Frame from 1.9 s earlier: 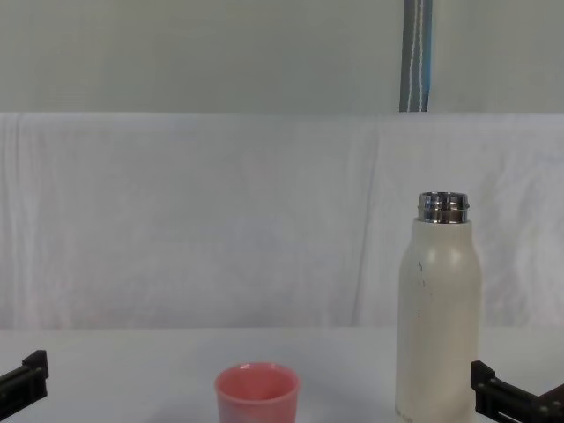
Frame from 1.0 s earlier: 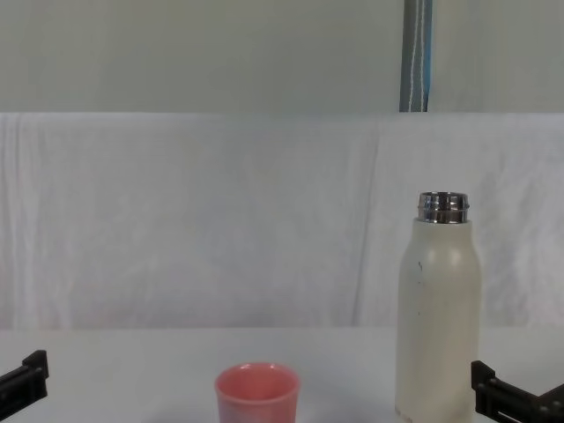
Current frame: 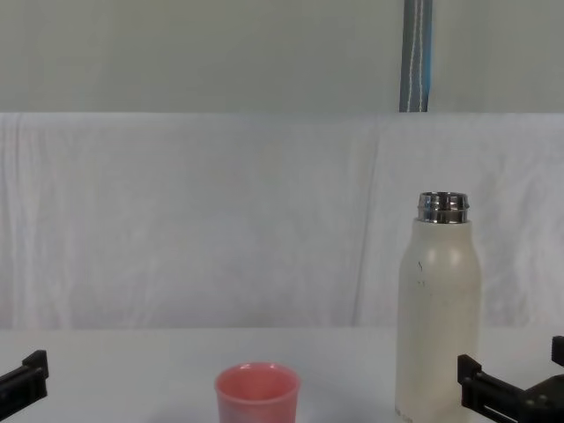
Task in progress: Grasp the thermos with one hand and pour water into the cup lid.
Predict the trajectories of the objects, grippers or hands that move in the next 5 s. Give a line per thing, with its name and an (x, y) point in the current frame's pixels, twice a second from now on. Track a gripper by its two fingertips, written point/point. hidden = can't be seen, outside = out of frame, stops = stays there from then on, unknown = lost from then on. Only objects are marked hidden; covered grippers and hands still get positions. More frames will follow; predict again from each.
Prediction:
robot's right gripper: (460, 356)/(550, 343) (442, 339)/(527, 327) (429, 321)/(510, 309) (426, 309)/(503, 295) (413, 308)/(486, 294) (407, 314)/(479, 302) (402, 315)/(473, 307) (403, 319)/(473, 310) (397, 319)/(467, 311) (392, 316)/(461, 308) (395, 316)/(460, 309)

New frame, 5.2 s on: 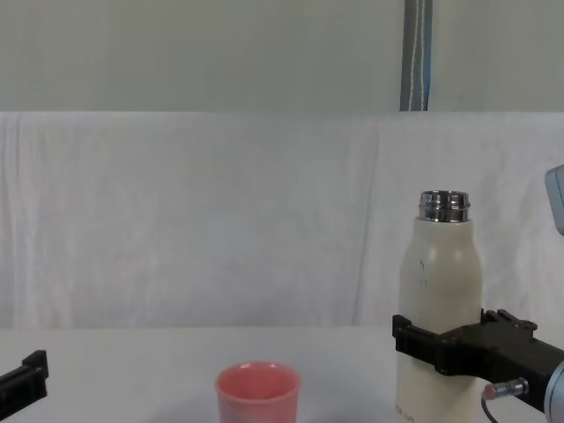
cream thermos bottle: (441, 320) (441, 320) (441, 320) (436, 310) (443, 287) (424, 284) (398, 293) (382, 307) (379, 316) (381, 318) (379, 314)
robot's right gripper: (395, 317)/(460, 309) (395, 317)/(460, 309) (395, 317)/(460, 309) (391, 303)/(456, 291) (396, 289)/(458, 256) (382, 302)/(431, 242) (358, 323)/(394, 247) (354, 339)/(382, 261) (356, 355)/(379, 279) (359, 352)/(378, 278) (354, 344)/(370, 269)

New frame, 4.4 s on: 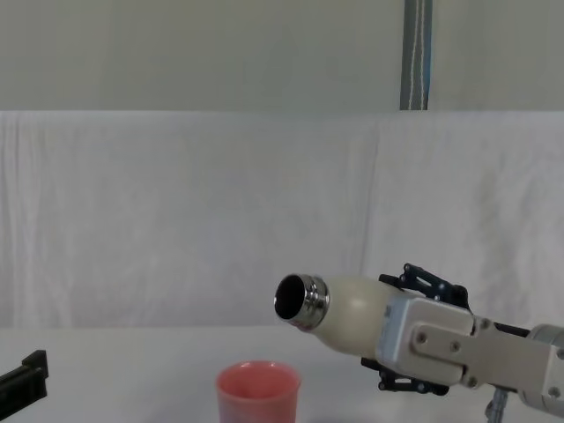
cream thermos bottle: (382, 319) (379, 315) (376, 310) (377, 308) (379, 308) (380, 304) (381, 299) (381, 295) (376, 299) stops
robot's right gripper: (360, 356)/(379, 281) (354, 344)/(371, 270) (353, 343)/(367, 269) (357, 342)/(369, 267) (360, 343)/(369, 268) (364, 338)/(372, 264) (367, 330)/(374, 256) (364, 329)/(370, 255) (359, 331)/(365, 258) (359, 336)/(363, 262) (358, 335)/(362, 261)

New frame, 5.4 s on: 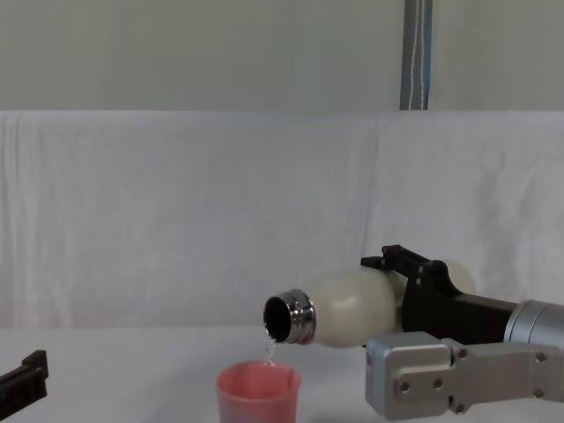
cream thermos bottle: (374, 301) (374, 302) (375, 302) (375, 303) (374, 303) (374, 303) (374, 303) (378, 300) (399, 278) (420, 256) (447, 244)
robot's right gripper: (358, 336)/(362, 262) (358, 337)/(361, 263) (360, 337)/(363, 263) (359, 337)/(361, 263) (359, 338)/(361, 264) (359, 336)/(361, 262) (357, 337)/(361, 263) (359, 335)/(364, 261) (359, 306)/(378, 232) (369, 281)/(411, 218) (411, 237)/(472, 202)

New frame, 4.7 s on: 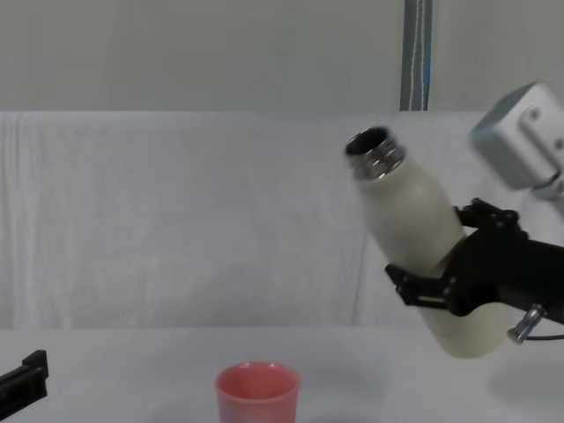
cream thermos bottle: (428, 247) (459, 242) (478, 248) (478, 270) (478, 291) (465, 299) (442, 300) (431, 304) (432, 310) (433, 314) (433, 316)
robot's right gripper: (386, 264)/(437, 212) (421, 232)/(485, 207) (434, 240)/(500, 227) (430, 272)/(497, 262) (430, 283)/(497, 276) (424, 280)/(489, 277) (396, 283)/(458, 277) (386, 291)/(445, 281) (391, 299)/(450, 288) (392, 307)/(451, 295) (391, 309)/(450, 298)

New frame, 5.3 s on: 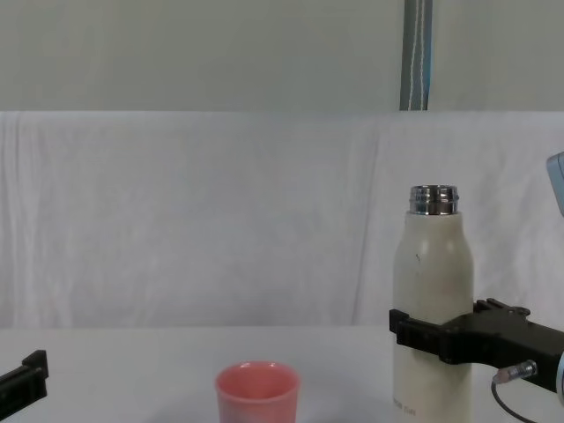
robot's right gripper: (390, 311)/(449, 300) (390, 311)/(449, 300) (389, 311)/(451, 299) (389, 311)/(451, 299) (400, 322)/(462, 310) (415, 337)/(478, 324) (453, 369)/(518, 353) (498, 381)/outside (509, 350)/outside (508, 336)/outside (501, 329)/outside

